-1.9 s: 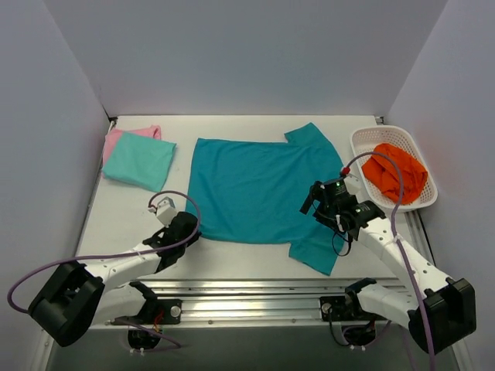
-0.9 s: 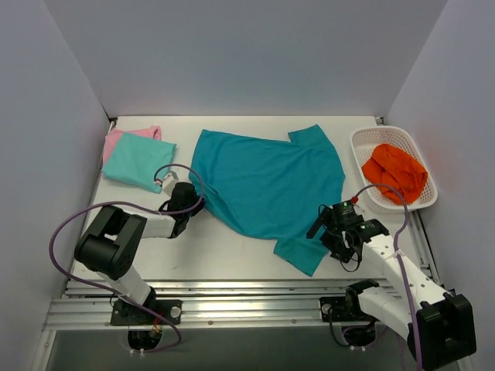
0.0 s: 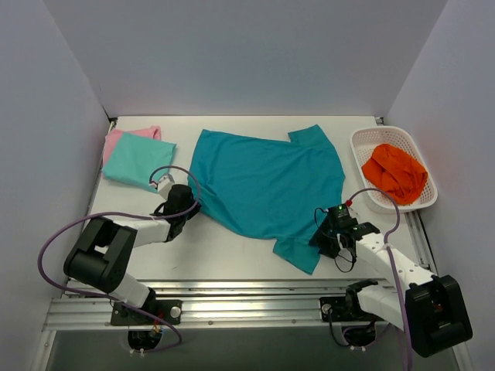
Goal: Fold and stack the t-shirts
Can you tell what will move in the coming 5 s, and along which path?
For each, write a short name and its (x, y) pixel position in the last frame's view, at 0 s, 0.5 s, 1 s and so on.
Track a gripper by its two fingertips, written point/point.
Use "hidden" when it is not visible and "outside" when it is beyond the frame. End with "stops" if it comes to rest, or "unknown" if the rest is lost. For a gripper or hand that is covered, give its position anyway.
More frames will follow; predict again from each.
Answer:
teal t-shirt: (268, 190) (267, 190) (265, 189) (268, 183) (266, 174) (264, 168) (260, 165) stops
robot's left gripper: (196, 203)/(196, 203) (193, 209)/(193, 209) (188, 211)/(188, 211) (192, 191)/(192, 191) (194, 172)/(194, 172) (199, 154)/(199, 154) (192, 158)/(203, 149) (177, 157)/(192, 143) stops
robot's right gripper: (310, 244)/(318, 250) (319, 249)/(320, 250) (321, 241)/(322, 242) (319, 215)/(320, 216) (316, 191)/(317, 192) (323, 184)/(324, 185) (318, 169)/(329, 184) (328, 138)/(345, 159) (297, 188)/(314, 204) (292, 187)/(309, 202) (295, 183)/(309, 196)

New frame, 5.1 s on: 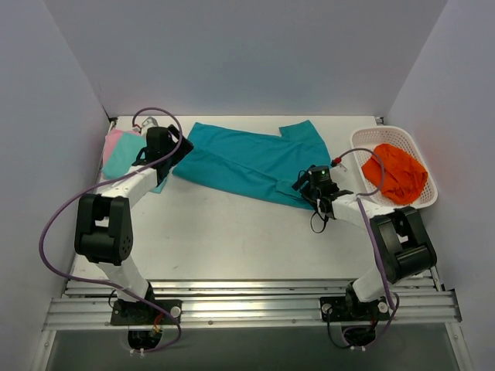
robot's left gripper: (175, 157)/(191, 144) (176, 157)/(191, 144) (175, 158)/(191, 145) (174, 159)/(189, 145) (174, 159)/(189, 145) (175, 158)/(190, 145) (175, 159)/(190, 146) (176, 176)/(194, 163) (181, 197)/(198, 185) (190, 177)/(195, 173) (190, 179)/(190, 179)
robot's right gripper: (296, 185)/(310, 197) (303, 198)/(309, 203) (305, 196)/(310, 201) (309, 197)/(310, 198) (309, 177)/(310, 178) (308, 169)/(309, 170) (314, 140)/(330, 156) (316, 151)/(336, 170) (330, 168)/(350, 188) (329, 169)/(350, 189) (335, 169)/(356, 189)

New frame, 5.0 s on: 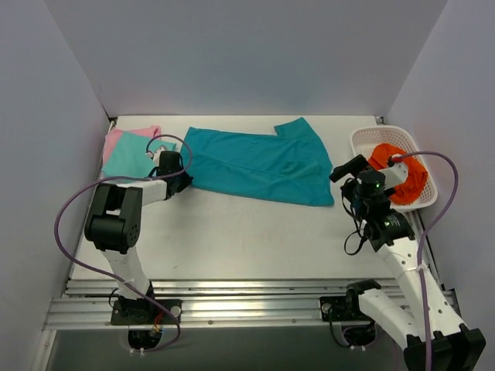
teal t-shirt: (260, 164) (254, 169) (254, 168) (254, 170) (259, 181) (264, 198) (259, 211) stops
robot's left gripper: (189, 181)/(189, 181) (187, 194)/(187, 194) (187, 193)/(187, 193) (188, 192)/(188, 192) (188, 199)/(188, 199) (185, 217)/(189, 214) (177, 221)/(194, 207) (173, 192)/(191, 179) (171, 180)/(187, 166) (173, 174)/(188, 161) (173, 173)/(189, 160)
robot's right gripper: (336, 169)/(357, 189) (305, 204)/(323, 220) (305, 194)/(322, 211) (317, 194)/(320, 198) (333, 204)/(334, 205) (340, 210)/(358, 233) (345, 192)/(363, 216) (316, 168)/(334, 187) (308, 150)/(324, 167) (304, 141)/(320, 156) (286, 152)/(303, 164)

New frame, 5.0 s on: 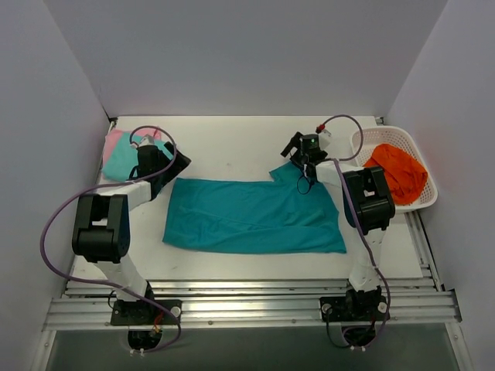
teal t-shirt: (258, 214) (256, 215) (256, 215) (256, 215) (256, 215) (256, 214) (254, 210) (252, 213) (251, 223) (251, 227) (251, 227)
robot's left gripper: (173, 173)/(189, 160) (170, 174)/(186, 161) (172, 182)/(186, 170) (169, 184)/(183, 171) (177, 180)/(183, 175) (180, 179)/(180, 179) (177, 169)/(177, 169) (173, 176)/(173, 176) (170, 222)/(186, 210) (159, 215)/(178, 201) (169, 206)/(188, 194)
robot's right gripper: (285, 152)/(303, 164) (294, 165)/(295, 165) (295, 165)/(296, 166) (297, 168)/(298, 169) (297, 168)/(298, 169) (297, 168)/(298, 169) (306, 153)/(307, 154) (313, 174)/(314, 174) (309, 211)/(331, 226) (309, 201)/(332, 217) (284, 193)/(308, 205)

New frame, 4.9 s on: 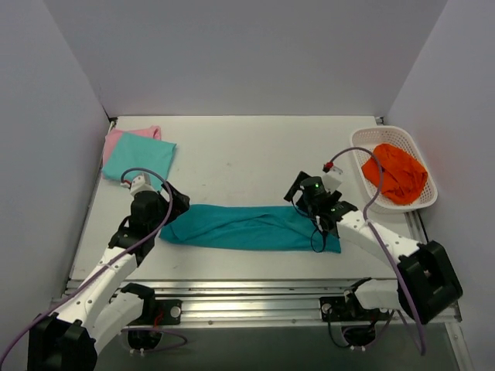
teal t-shirt: (251, 227) (251, 227) (251, 227) (251, 227) (251, 227) (251, 228) (247, 226) (226, 208) (223, 185) (227, 174) (231, 166)
robot's left gripper: (168, 209)/(187, 197) (171, 206)/(191, 195) (172, 204)/(191, 194) (173, 205)/(192, 195) (184, 206)/(203, 198) (191, 201)/(210, 194) (195, 195)/(213, 189) (192, 190)/(211, 184) (186, 188)/(204, 181) (182, 186)/(201, 178) (181, 186)/(200, 178)
robot's right gripper: (289, 193)/(313, 205) (276, 198)/(296, 207) (277, 212)/(281, 214) (261, 236)/(287, 243) (294, 237)/(316, 255) (308, 216)/(327, 237) (296, 224)/(315, 242) (281, 198)/(281, 199) (275, 159)/(276, 160) (262, 121)/(273, 132) (260, 92)/(281, 104)

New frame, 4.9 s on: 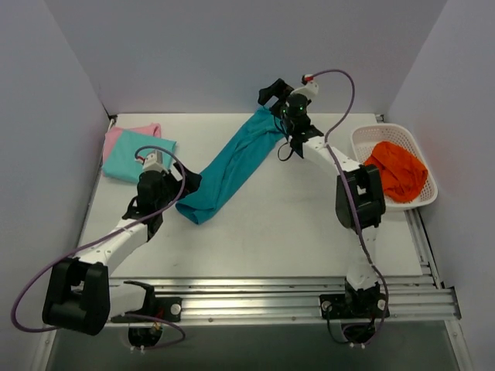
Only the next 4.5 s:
teal t-shirt: (231, 165) (231, 167) (231, 168) (231, 168) (245, 176) (256, 188) (259, 191) (260, 191) stops
robot's left gripper: (181, 187)/(200, 178) (176, 188)/(195, 179) (169, 192)/(188, 182) (166, 194)/(185, 184) (168, 200)/(187, 190) (196, 222)/(216, 216) (215, 236)/(236, 232) (238, 227)/(257, 225) (253, 228)/(254, 228) (248, 232)/(248, 232)
robot's right gripper: (260, 94)/(280, 106) (211, 189)/(235, 195) (199, 213)/(223, 220) (203, 205)/(209, 208) (233, 216)/(234, 216) (262, 217)/(288, 228) (264, 234)/(290, 243) (265, 236)/(287, 246) (266, 230)/(285, 240) (274, 235)/(292, 245)

